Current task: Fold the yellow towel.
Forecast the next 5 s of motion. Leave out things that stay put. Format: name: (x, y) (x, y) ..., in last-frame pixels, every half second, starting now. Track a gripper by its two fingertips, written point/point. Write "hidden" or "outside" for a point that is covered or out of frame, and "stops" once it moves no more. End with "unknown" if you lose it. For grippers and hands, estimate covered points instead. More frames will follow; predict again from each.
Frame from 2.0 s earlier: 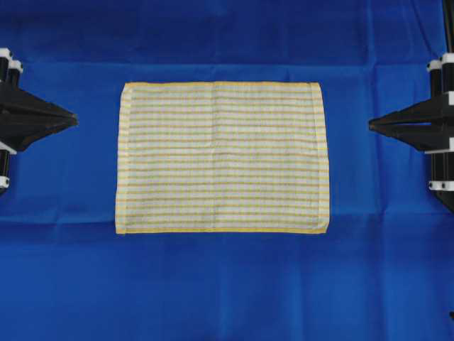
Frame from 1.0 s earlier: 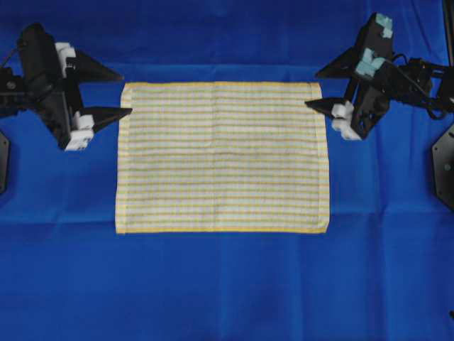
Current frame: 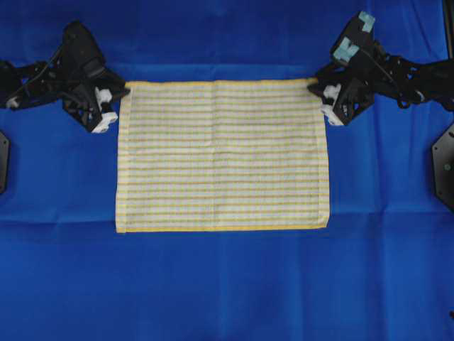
yellow striped towel: (223, 156) (223, 153) (223, 150) (223, 159) (223, 171) (223, 183) stops
robot's left gripper: (126, 81)/(130, 89) (130, 83)/(132, 86) (126, 77)/(128, 80) (124, 82)/(126, 86) (123, 135)/(124, 139) (117, 184)/(117, 189) (118, 200)/(117, 205) (120, 203)/(119, 208) (120, 188)/(118, 220) (132, 156)/(134, 188) (130, 140)/(136, 170)
robot's right gripper: (313, 90)/(324, 76) (316, 86)/(320, 81) (317, 76)/(322, 71) (315, 82)/(319, 76) (318, 118)/(321, 112) (323, 160)/(325, 154) (324, 177)/(326, 170) (324, 189)/(326, 182) (317, 209)/(323, 172) (315, 175)/(324, 142) (317, 159)/(330, 130)

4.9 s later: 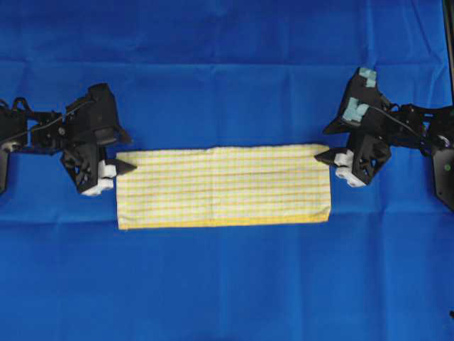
yellow striped towel: (223, 186) (223, 185) (222, 186) (222, 177) (226, 156) (230, 132) (251, 125) (274, 128) (269, 126) (252, 133) (237, 143)
robot's left gripper: (131, 140)/(136, 170) (134, 150)/(136, 156) (132, 156)/(133, 159) (136, 177)/(136, 181) (135, 187)/(134, 191) (181, 210)/(180, 215) (240, 230)/(240, 235) (305, 238)/(304, 243) (299, 237)/(299, 242) (249, 234)/(249, 238) (231, 237)/(231, 241)
robot's right gripper: (317, 159)/(331, 130) (321, 158)/(327, 144) (320, 157)/(322, 151) (325, 147)/(326, 141) (310, 123)/(312, 117) (288, 57)/(292, 52) (274, 20)/(279, 15) (270, 15)/(274, 10) (269, 16)/(273, 10) (241, 24)/(245, 19) (223, 36)/(227, 31)

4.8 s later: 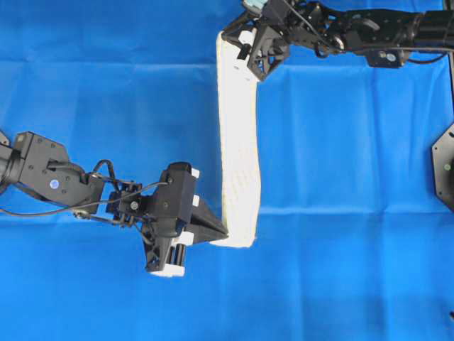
yellow striped towel: (238, 142) (235, 144) (231, 146) (226, 148) (221, 150) (219, 150) (219, 149) (219, 147) (219, 142) (218, 136) (218, 134)
robot's left gripper: (232, 237)/(231, 241) (231, 234)/(230, 239) (229, 210)/(227, 244) (208, 156)/(209, 190) (195, 102)/(201, 134) (181, 58)/(196, 95) (182, 42)/(200, 74) (189, 40)/(203, 63) (197, 50)/(200, 54) (194, 36)/(196, 40) (193, 40)/(195, 44)
robot's right gripper: (224, 32)/(227, 27) (223, 41)/(226, 35) (211, 58)/(230, 27) (244, 53)/(263, 21) (258, 54)/(278, 24) (250, 60)/(273, 34) (242, 63)/(268, 40) (242, 63)/(266, 46) (248, 54)/(253, 50) (246, 46)/(251, 42) (245, 38)/(250, 34)

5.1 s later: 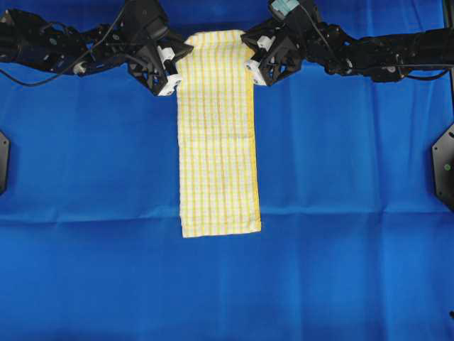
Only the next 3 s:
yellow striped towel: (218, 134) (218, 156) (219, 173) (218, 178) (218, 183) stops
robot's left gripper: (194, 43)/(196, 47) (193, 86)/(195, 90) (199, 154)/(200, 158) (195, 204)/(195, 209) (197, 213)/(197, 218) (196, 213)/(196, 218) (192, 202)/(191, 229)
robot's right gripper: (244, 38)/(249, 34) (240, 81)/(244, 76) (247, 134)/(250, 127) (248, 172)/(250, 165) (250, 187)/(252, 180) (249, 192)/(251, 184) (246, 216)/(252, 175)

